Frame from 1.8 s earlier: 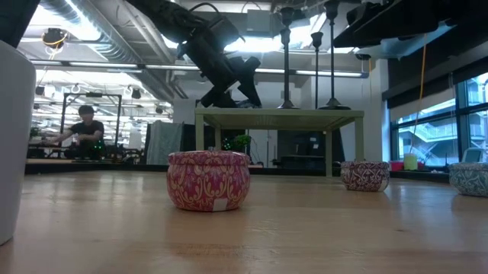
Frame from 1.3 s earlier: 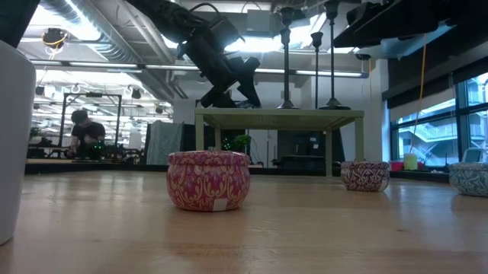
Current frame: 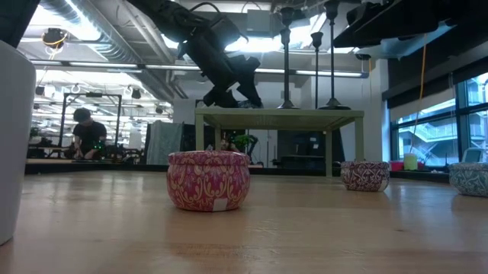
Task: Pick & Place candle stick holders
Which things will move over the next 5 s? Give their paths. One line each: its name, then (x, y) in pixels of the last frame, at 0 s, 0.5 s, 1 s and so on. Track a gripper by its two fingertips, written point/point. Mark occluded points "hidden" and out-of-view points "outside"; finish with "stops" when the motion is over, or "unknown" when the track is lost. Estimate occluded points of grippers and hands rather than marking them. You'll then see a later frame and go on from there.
robot's left gripper: (244, 113)/(259, 105) (244, 113)/(259, 105) (245, 113)/(259, 105) (245, 114)/(259, 105) (244, 113)/(259, 105) (245, 113)/(259, 105) (244, 114)/(259, 106) (241, 114)/(256, 108) (242, 115)/(258, 107) (245, 112)/(262, 101) (228, 76)/(241, 67)

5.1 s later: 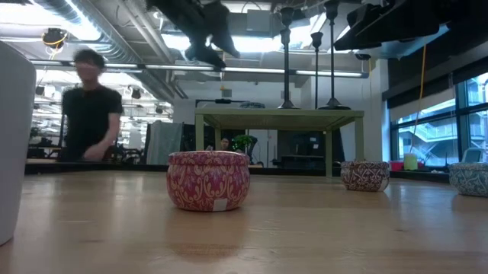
robot's left gripper: (225, 67)/(237, 57) (209, 61)/(213, 48) (198, 64)/(189, 44) (191, 38)/(160, 4) (183, 48)/(152, 7) (196, 80)/(168, 40) (223, 106)/(198, 88) (223, 108)/(198, 100) (189, 66)/(160, 47) (177, 63)/(139, 40) (171, 65)/(131, 38)
robot's right gripper: (356, 42)/(335, 48) (356, 42)/(335, 48) (356, 42)/(335, 48) (346, 20)/(330, 35) outside outside outside outside/(303, 7) (274, 22)/(265, 54) (216, 57)/(210, 88) (213, 118)/(205, 138)

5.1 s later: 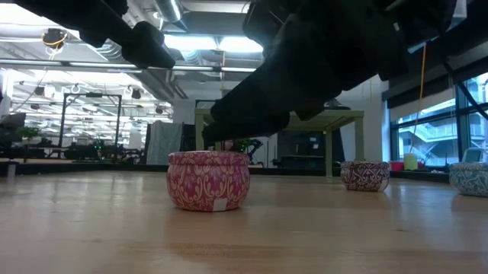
robot's right gripper: (213, 118)/(205, 137) (204, 122)/(201, 130) (205, 122)/(201, 130) (204, 121)/(200, 128) (206, 114)/(197, 124) (204, 114)/(195, 122) (207, 108)/(195, 123) (199, 103)/(193, 118) (194, 99)/(194, 118) (193, 92)/(193, 118) (200, 111)/(195, 132)

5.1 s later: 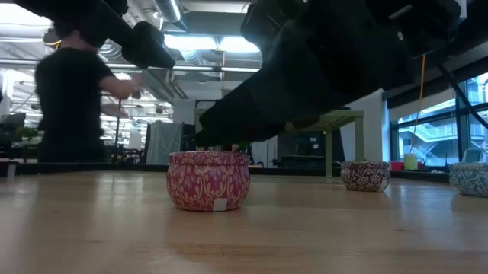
pink and gold patterned candle tin: (208, 181) (208, 181) (208, 181) (200, 180) (192, 180) (186, 180) (183, 180) (183, 180) (183, 180) (181, 180) (192, 180)
robot's left gripper: (171, 65)/(131, 38) (171, 65)/(131, 38) (171, 65)/(131, 38) (171, 65)/(131, 38) (171, 65)/(131, 38) (174, 61)/(135, 32) (190, 64)/(169, 41) (193, 66)/(180, 47) (192, 67)/(179, 48) (191, 68)/(178, 49) (189, 75)/(170, 51)
robot's right gripper: (200, 124)/(196, 140) (205, 137)/(201, 150) (218, 157)/(213, 169) (216, 158)/(212, 167) (211, 153)/(211, 163) (208, 147)/(206, 157) (201, 134)/(201, 149) (190, 108)/(191, 131) (185, 103)/(189, 126) (171, 150)/(178, 158) (183, 142)/(186, 150)

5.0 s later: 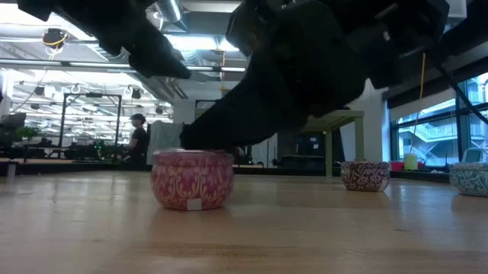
pink and gold patterned candle tin: (192, 180) (194, 180) (194, 180) (194, 179) (201, 173) (217, 145) (233, 117) (246, 95) (250, 93) (251, 94) (253, 100)
robot's left gripper: (189, 75)/(170, 51) (197, 116)/(160, 89) (221, 120)/(180, 89) (235, 171)/(186, 160) (227, 180)/(188, 174) (242, 91)/(238, 74) (244, 69)/(253, 59) (247, 96)/(260, 90) (252, 90)/(264, 84) (252, 99)/(265, 92) (254, 103)/(266, 97)
robot's right gripper: (183, 142)/(186, 150) (216, 84)/(212, 100) (300, 59)/(287, 78) (302, 67)/(289, 87) (302, 66)/(289, 86) (302, 66)/(288, 86) (301, 70)/(288, 88) stops

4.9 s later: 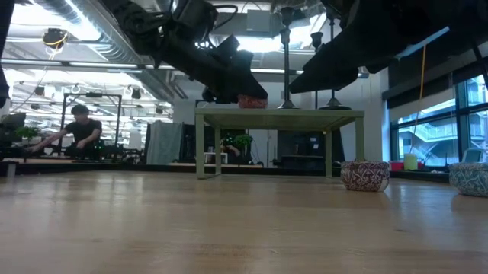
robot's left gripper: (253, 103)/(265, 98) (255, 103)/(267, 94) (254, 77)/(266, 64) (236, 12)/outside (215, 15)/outside (212, 24)/(209, 2) (211, 26)/(209, 3) (211, 27)/(208, 4) (211, 27)/(208, 4) (209, 30)/(207, 7) (214, 33)/(205, 5)
robot's right gripper: (303, 74)/(289, 90) (303, 73)/(290, 91) (303, 74)/(290, 91) (344, 31)/(306, 74) (321, 83)/(309, 100) (360, 153)/(361, 152) (351, 165)/(357, 166) (357, 167)/(358, 167) (354, 163)/(349, 165) (358, 168)/(354, 169) (354, 170)/(351, 171)

